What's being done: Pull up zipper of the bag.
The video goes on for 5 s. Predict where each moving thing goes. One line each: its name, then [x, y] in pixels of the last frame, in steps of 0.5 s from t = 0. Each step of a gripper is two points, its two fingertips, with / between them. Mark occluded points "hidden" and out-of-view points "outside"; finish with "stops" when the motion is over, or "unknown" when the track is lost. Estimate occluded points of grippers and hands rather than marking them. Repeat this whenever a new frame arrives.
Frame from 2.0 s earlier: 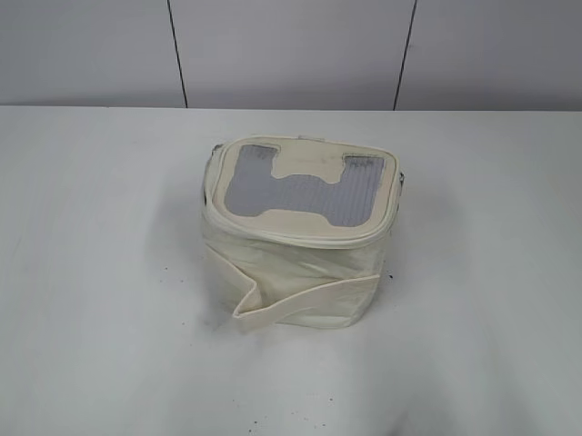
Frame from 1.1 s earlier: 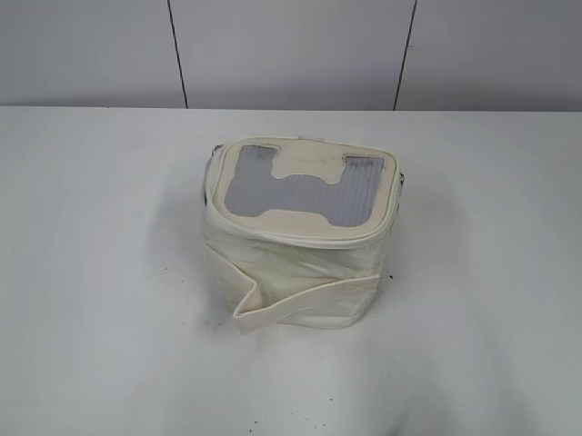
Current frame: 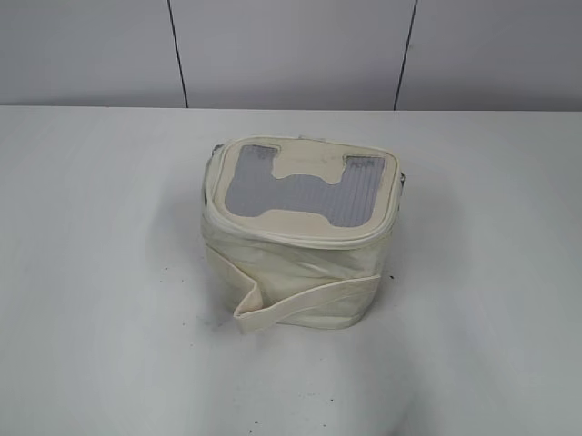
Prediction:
metal ring zipper pull: [216, 149] [216, 149] [216, 149] [216, 149] [212, 153] [204, 160] [205, 161] [205, 160] hidden [201, 160] [199, 171]
robot's left gripper: outside outside [101, 126]/[120, 123] [144, 141]/[159, 140] [177, 136]/[189, 139] [178, 133]/[191, 138] [158, 134]/[178, 155] [178, 149]/[196, 175] [189, 143]/[213, 163] [188, 156]/[188, 157] [178, 178]/[178, 178]
robot's right gripper: outside [557, 216]/outside [381, 119]/[407, 92] [269, 105]/[292, 86] [258, 140]/[279, 123] [254, 156]/[270, 143] [256, 153]/[259, 151] stops

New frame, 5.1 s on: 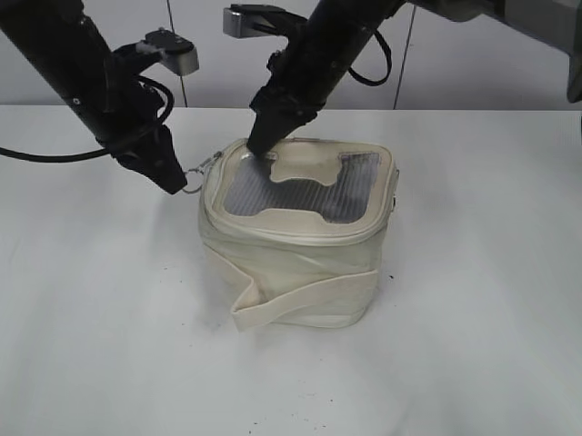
metal ring zipper pull: [198, 175] [201, 180] [193, 200] hidden hidden hidden [296, 270] [295, 269] [294, 271] [295, 273] [299, 274]
robot's left gripper: [176, 185]/[176, 185] [183, 200]/[183, 200] [170, 221]/[170, 221] [189, 263]/[189, 263] [316, 280]/[316, 280] [287, 267]/[293, 274] [208, 110]/[245, 141] [234, 67]/[265, 94] [319, 85]/[347, 103] [338, 143]/[362, 158] [336, 164]/[345, 170]
robot's right gripper: [260, 149]/[262, 148] [261, 148]/[264, 147] [261, 148]/[264, 146] [261, 148]/[264, 146] [262, 147]/[265, 146] [261, 148]/[269, 145] [290, 106]/[315, 97] [387, 79]/[415, 73] [450, 174]/[479, 168] [464, 241]/[494, 231] [429, 225]/[456, 217]

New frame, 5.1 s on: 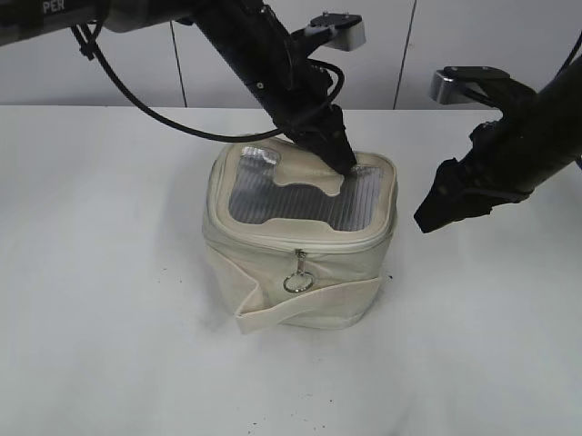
metal ring zipper pull: hidden hidden hidden [402, 204] [409, 218] [385, 250] [346, 284] hidden hidden [318, 274] [318, 274]
robot's left gripper: [339, 164]/[342, 167] [340, 164]/[342, 166] [340, 164]/[342, 166] [340, 164]/[342, 166] [339, 161]/[342, 163] [339, 160]/[341, 162] [338, 160]/[341, 162] [336, 161]/[339, 162] [323, 138]/[336, 144] [218, 18]/[241, 28] outside
robot's right gripper: [425, 223]/[452, 214] [396, 221]/[418, 210] [386, 210]/[399, 204] [393, 216]/[393, 216] [415, 240]/[416, 240] [416, 280]/[416, 280] [309, 324]/[310, 323] [262, 302]/[262, 301] [320, 268]/[373, 244] [575, 208]/outside outside

